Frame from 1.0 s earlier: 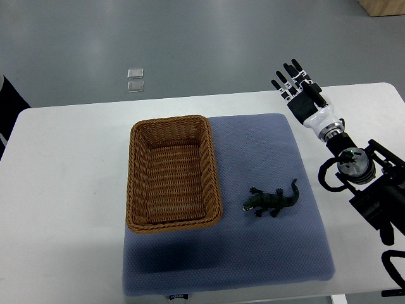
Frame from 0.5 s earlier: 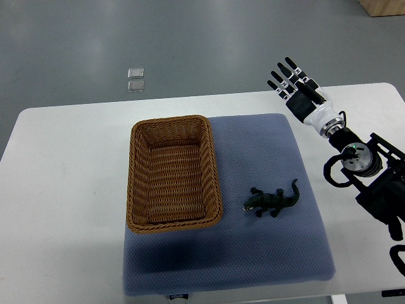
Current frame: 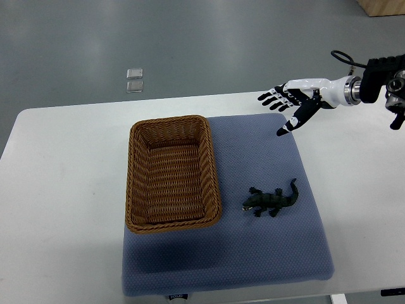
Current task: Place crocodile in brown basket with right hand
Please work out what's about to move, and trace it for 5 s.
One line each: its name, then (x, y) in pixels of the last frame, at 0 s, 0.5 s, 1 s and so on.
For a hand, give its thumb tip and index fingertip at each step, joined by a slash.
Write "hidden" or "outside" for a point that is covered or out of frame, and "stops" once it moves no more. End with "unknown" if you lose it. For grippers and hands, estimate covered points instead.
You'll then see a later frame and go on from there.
dark green toy crocodile: (272, 200) (272, 200) (272, 200) (272, 200) (272, 200) (273, 201) (274, 203) (277, 202) (286, 187) (295, 164) (248, 122)
black and white robot hand: (278, 134)/(258, 99) (305, 126)/(268, 99) (290, 154)/(258, 120) (287, 176)/(255, 142) (284, 199)/(253, 163) (282, 209)/(254, 178) (281, 212)/(259, 188) (282, 211)/(264, 194) (292, 194)/(274, 180) (303, 171)/(284, 157) (257, 126)/(238, 113)

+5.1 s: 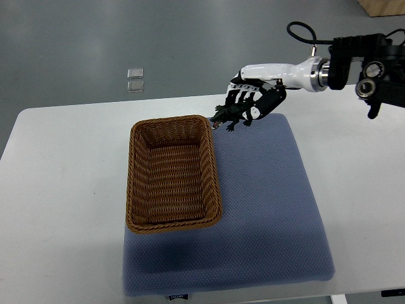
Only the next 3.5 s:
dark green toy crocodile: (237, 112) (170, 144) (173, 160) (176, 173) (178, 174) stops
black and white robot hand: (246, 116)/(227, 103) (175, 148)/(159, 137) (177, 164)/(163, 153) (178, 172)/(164, 156) (176, 148)/(154, 113) (208, 80)/(203, 32) (297, 58)/(295, 27) (307, 90)/(297, 68)

